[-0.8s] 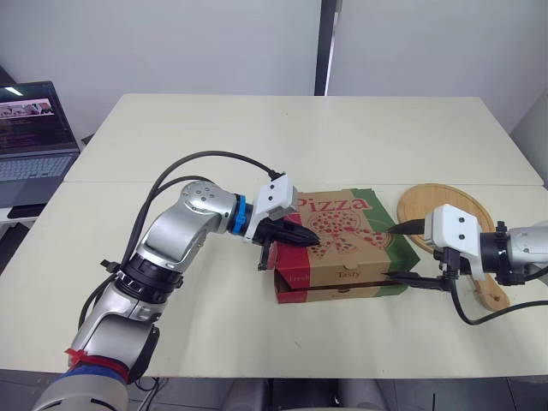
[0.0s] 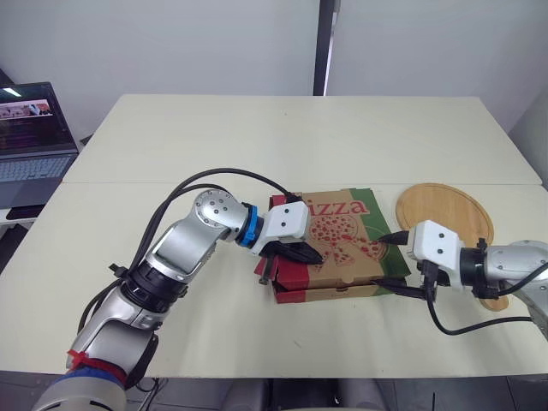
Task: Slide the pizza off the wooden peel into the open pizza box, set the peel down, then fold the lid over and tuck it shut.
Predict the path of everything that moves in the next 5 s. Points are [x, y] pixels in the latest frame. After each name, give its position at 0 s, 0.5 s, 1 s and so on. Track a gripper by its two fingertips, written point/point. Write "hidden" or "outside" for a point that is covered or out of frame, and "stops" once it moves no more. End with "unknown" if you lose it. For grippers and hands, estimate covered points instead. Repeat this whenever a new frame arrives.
cardboard pizza box: [336, 246] [336, 246] [336, 246] [336, 246] [336, 246] [336, 246] [336, 246] [336, 246] [329, 247] [319, 249] [319, 249]
left gripper: [322, 259]/[322, 262] [297, 257]/[297, 260] [272, 255]/[271, 258] [256, 255]/[255, 258] [277, 262]/[277, 265] [271, 259]/[271, 262] [281, 253]/[281, 257] [269, 243]/[269, 246] [260, 240]/[261, 243] [229, 249]/[229, 252] [182, 261]/[183, 265]
right gripper: [376, 240]/[371, 281] [361, 244]/[358, 272] [347, 249]/[345, 263] [335, 253]/[335, 256] [336, 253]/[336, 257] [334, 259]/[334, 263] [348, 250]/[348, 254] [380, 243]/[379, 246] [393, 268]/[392, 271] [416, 265]/[416, 269] [467, 247]/[467, 250]

